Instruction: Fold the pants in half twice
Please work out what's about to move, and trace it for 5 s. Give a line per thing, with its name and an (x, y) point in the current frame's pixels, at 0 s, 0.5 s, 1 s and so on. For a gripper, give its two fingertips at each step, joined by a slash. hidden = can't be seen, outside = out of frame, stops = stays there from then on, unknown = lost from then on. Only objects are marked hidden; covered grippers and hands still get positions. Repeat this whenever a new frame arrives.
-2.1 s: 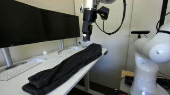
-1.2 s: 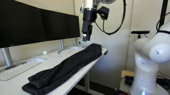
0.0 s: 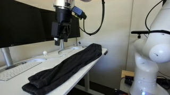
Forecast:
black pants: (65, 68) (65, 68) (65, 68) (65, 68) (65, 68) (65, 68) (66, 68) (66, 68) (65, 68) (61, 70) (54, 69)
gripper: (66, 42)/(58, 45) (49, 50)/(37, 56) (37, 65)/(19, 78) (36, 72)/(16, 89) (42, 72)/(24, 89) (45, 74)/(29, 91) (45, 80)/(31, 94) (43, 86)/(37, 92) (40, 87)/(37, 90) (31, 83)/(28, 85) (10, 79)/(6, 82)

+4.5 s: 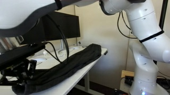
black pants: (62, 70) (55, 69) (48, 68) (48, 55) (56, 46) (69, 42) (78, 43) (86, 47) (87, 49) (88, 51) (88, 52)
gripper: (31, 83)/(29, 85) (12, 79)/(8, 82) (2, 60)/outside (21, 27)/(18, 27) (43, 11)/(41, 10) (65, 5)/(64, 5) (82, 10)/(81, 10) (94, 18)/(93, 18) (96, 25)/(95, 25) (94, 30)/(94, 30) (95, 34)/(95, 34)

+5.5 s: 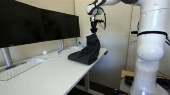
gripper: (95, 36)/(94, 36) (97, 35)/(95, 35) (98, 33)/(95, 34) (95, 30)/(92, 31) (88, 21)/(85, 21) (82, 20)/(79, 20) (77, 24)/(75, 24) (76, 32)/(73, 33) (74, 38)/(68, 41) (78, 41)/(71, 47) (83, 46)/(77, 52)

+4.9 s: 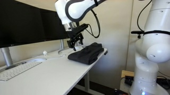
gripper: (82, 45)/(75, 50) (86, 49)/(80, 55) (88, 51)/(82, 58) (87, 53)/(81, 60) (85, 51)/(79, 58) (80, 53)/(74, 59) (75, 54)/(69, 61) (76, 53)/(69, 60) (78, 56)/(72, 63) (80, 57)/(76, 61) (80, 58)/(79, 60)

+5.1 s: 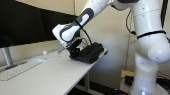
black pants: (88, 54) (87, 52) (87, 49) (89, 47) (93, 43) (93, 42) (88, 43) (87, 40) (89, 41) (92, 45) (95, 49)
gripper: (80, 58)/(79, 59) (78, 54)/(77, 54) (80, 44)/(79, 45) (86, 39)/(86, 39) (93, 35)/(93, 36) (93, 34)/(93, 34) (82, 34)/(82, 34) (83, 28)/(82, 28) (95, 33)/(94, 33) (99, 44)/(99, 44) (99, 47)/(99, 47)

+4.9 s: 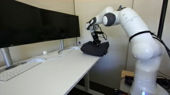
gripper: (99, 47)/(99, 47) (100, 48)/(99, 48) (99, 49)/(99, 49) (99, 48)/(97, 48) (99, 46)/(94, 47) (97, 42)/(92, 43) (96, 38)/(91, 39) (95, 32)/(90, 33) (96, 29)/(91, 29) (94, 28)/(89, 28) (93, 29)/(88, 29)

